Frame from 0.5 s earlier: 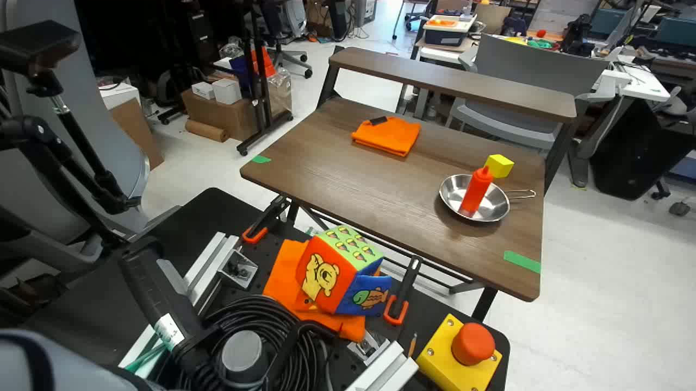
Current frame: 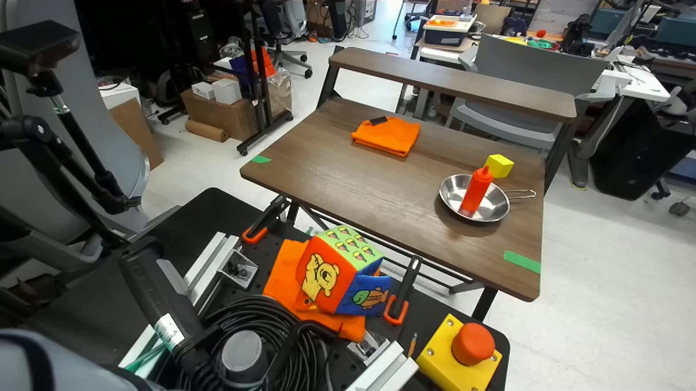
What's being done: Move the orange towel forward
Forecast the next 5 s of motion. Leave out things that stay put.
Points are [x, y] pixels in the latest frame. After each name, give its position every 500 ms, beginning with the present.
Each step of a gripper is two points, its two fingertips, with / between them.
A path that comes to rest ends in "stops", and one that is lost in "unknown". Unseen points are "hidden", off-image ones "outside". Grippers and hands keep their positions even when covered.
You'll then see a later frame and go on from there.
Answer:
folded orange towel: [386, 136] [386, 136] [386, 136] [386, 136] [386, 136] [386, 136] [383, 137] [370, 142] [361, 151] [352, 161] [341, 176]
gripper: [340, 33]/[281, 32] [349, 33]/[291, 32] [423, 28]/[371, 23] [438, 73]/[397, 66] [423, 106]/[389, 100] [415, 130]/[385, 123] [405, 148]/[375, 141] [392, 156]/[362, 151] [384, 163]/[352, 161] [375, 171]/[341, 170] [369, 181]/[332, 179]

